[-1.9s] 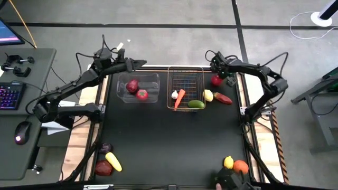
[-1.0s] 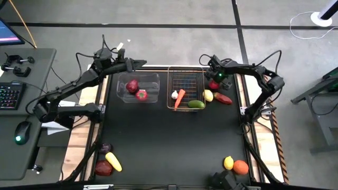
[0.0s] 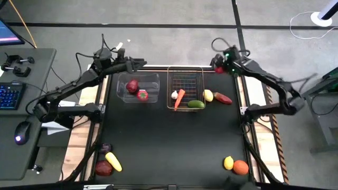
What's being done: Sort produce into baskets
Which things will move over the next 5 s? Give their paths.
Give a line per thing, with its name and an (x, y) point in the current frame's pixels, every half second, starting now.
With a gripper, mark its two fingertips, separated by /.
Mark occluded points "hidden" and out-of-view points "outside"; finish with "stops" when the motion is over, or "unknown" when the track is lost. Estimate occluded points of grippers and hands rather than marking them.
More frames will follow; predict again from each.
red tomato: (220, 68) (184, 71) (155, 79) (149, 81) (151, 91) (153, 85) stops
red tomato with green top: (142, 95) (142, 95) (142, 95) (142, 95) (133, 94) stops
robot's left gripper: (144, 60)/(147, 62) (144, 59)/(146, 60) (138, 52)/(132, 57) (132, 53)/(124, 60) (134, 54)/(126, 60) (148, 110)/(147, 117) (121, 139)/(120, 153) (124, 148)/(115, 162) (124, 155)/(116, 168) (124, 154)/(116, 167) (121, 154)/(117, 167)
robot's right gripper: (216, 63)/(222, 68) (179, 66)/(183, 68) (150, 75)/(154, 74) (143, 78)/(148, 76) (142, 71)/(149, 67) (160, 67)/(166, 57) (184, 71)/(191, 61) (197, 80)/(206, 72) stops

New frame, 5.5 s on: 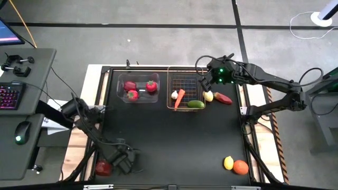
yellow corn cob: hidden hidden (148, 112) (152, 101) (149, 86) (137, 83) (142, 92) stops
robot's left gripper: (119, 155)/(118, 161) (134, 144)/(134, 147) (145, 115)/(146, 118) (154, 100)/(156, 102) (147, 81)/(150, 84) (141, 75)/(146, 78) (144, 86)/(151, 91) (139, 104)/(144, 113) (124, 115)/(128, 128) (117, 127)/(121, 140) (104, 136)/(108, 150)

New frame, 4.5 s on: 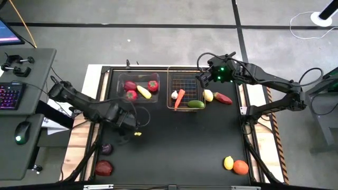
dark purple round vegetable: (106, 149) (106, 149) (106, 149) (106, 149) (105, 149) (104, 149) (104, 149) (120, 143) (136, 108) (142, 83) (142, 92)
robot's left gripper: (117, 127)/(121, 140) (104, 136)/(108, 150) (104, 142)/(106, 156) (104, 140)/(106, 155) (100, 142)/(102, 156) (102, 141)/(104, 154) (103, 142)/(105, 155) (112, 146)/(113, 155) (138, 94)/(144, 103) (136, 72)/(144, 76) (138, 83)/(148, 89)

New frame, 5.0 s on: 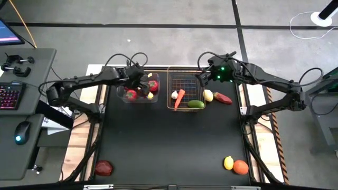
dark purple round vegetable: (142, 92) (142, 93) (142, 94) (141, 95) (141, 94) (141, 96) (142, 96) (141, 96) (141, 96) (149, 85) (171, 84)
robot's left gripper: (138, 83)/(148, 89) (136, 86)/(146, 92) (137, 92)/(147, 97) (138, 93)/(146, 98) (139, 91)/(146, 95) (138, 85)/(147, 91) (135, 79)/(146, 83) (138, 94)/(148, 98) (138, 96)/(147, 101) (146, 79)/(152, 82) (174, 83)/(179, 86)

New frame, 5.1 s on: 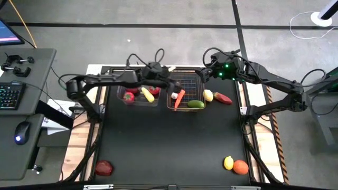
dark purple round vegetable: (176, 87) (179, 96) (181, 103) stops
reddish sweet potato: (223, 98) (223, 98) (223, 98) (220, 91) (217, 83) (214, 74) (193, 79) (180, 87) stops
orange carrot: (180, 99) (180, 98) (181, 96) (181, 96) (181, 96) (181, 96) (181, 96) (183, 89) stops
robot's left gripper: (178, 83)/(182, 88) (172, 77)/(178, 84) (148, 63)/(154, 71) (143, 61)/(149, 67) stops
robot's right gripper: (196, 70)/(205, 65) (199, 73)/(209, 68) (223, 99)/(234, 93) (224, 102)/(231, 93) (228, 100)/(230, 97) (213, 80)/(214, 80) (192, 85)/(194, 84) (196, 82)/(202, 77) (213, 97)/(220, 92) (206, 97)/(212, 93) (207, 96)/(212, 93)

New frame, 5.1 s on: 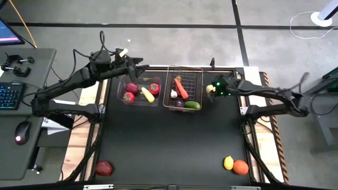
yellow corn cob: (148, 94) (148, 94) (148, 94) (148, 94) (146, 94) (141, 94) stops
pale yellow potato: (211, 90) (192, 75) (167, 79) (156, 82) (151, 87) (152, 100) stops
robot's right gripper: (209, 93)/(214, 89) (195, 73)/(199, 69) (164, 82)/(167, 79) (149, 87)/(153, 84) (149, 87)/(154, 82) (152, 81)/(156, 75) (182, 82)/(189, 74) (209, 121)/(218, 117) (214, 141)/(224, 136) (219, 151)/(230, 149) (221, 163)/(234, 160)

